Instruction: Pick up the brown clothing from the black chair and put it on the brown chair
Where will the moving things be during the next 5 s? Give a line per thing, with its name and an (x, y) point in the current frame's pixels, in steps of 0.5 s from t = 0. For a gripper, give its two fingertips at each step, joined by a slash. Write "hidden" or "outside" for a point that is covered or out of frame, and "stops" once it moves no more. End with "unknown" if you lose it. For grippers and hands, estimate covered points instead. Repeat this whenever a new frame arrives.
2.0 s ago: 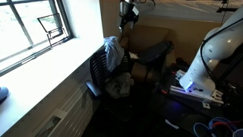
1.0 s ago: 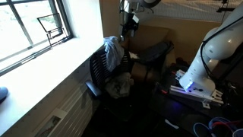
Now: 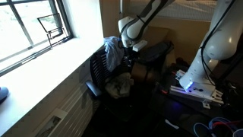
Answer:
light blue cloth: (114, 53) (114, 53) (114, 53) (114, 53) (114, 53) (114, 53) (114, 53) (114, 53) (114, 53) (113, 51) (111, 44)
gripper: (136, 62)/(131, 68) (130, 64)/(124, 71) (130, 62)/(123, 68) (131, 68)/(126, 75) (136, 75)/(133, 82) (133, 77)/(129, 84) (127, 81)/(122, 87) (127, 83)/(122, 87) (128, 84)/(126, 86) (127, 84)/(127, 84) (125, 73)/(125, 73)

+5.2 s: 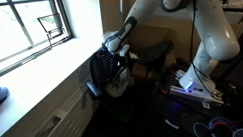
brown clothing: (120, 84) (125, 79) (132, 70) (139, 64) (142, 54) (138, 37) (141, 31) (145, 26) (156, 21) (160, 32) (161, 44)
gripper: (126, 68)/(126, 68) (128, 59)/(128, 59) (134, 46)/(133, 47) (148, 38)/(147, 38) (144, 33)/(143, 33) (151, 4)/(150, 4) outside outside outside (171, 5)/(171, 5) (167, 15)/(167, 15)

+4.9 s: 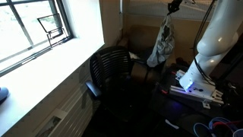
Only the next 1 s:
brown clothing: (162, 44) (155, 47) (148, 56)
gripper: (169, 16)/(169, 16) (162, 12)/(161, 12) (163, 14)/(159, 13)

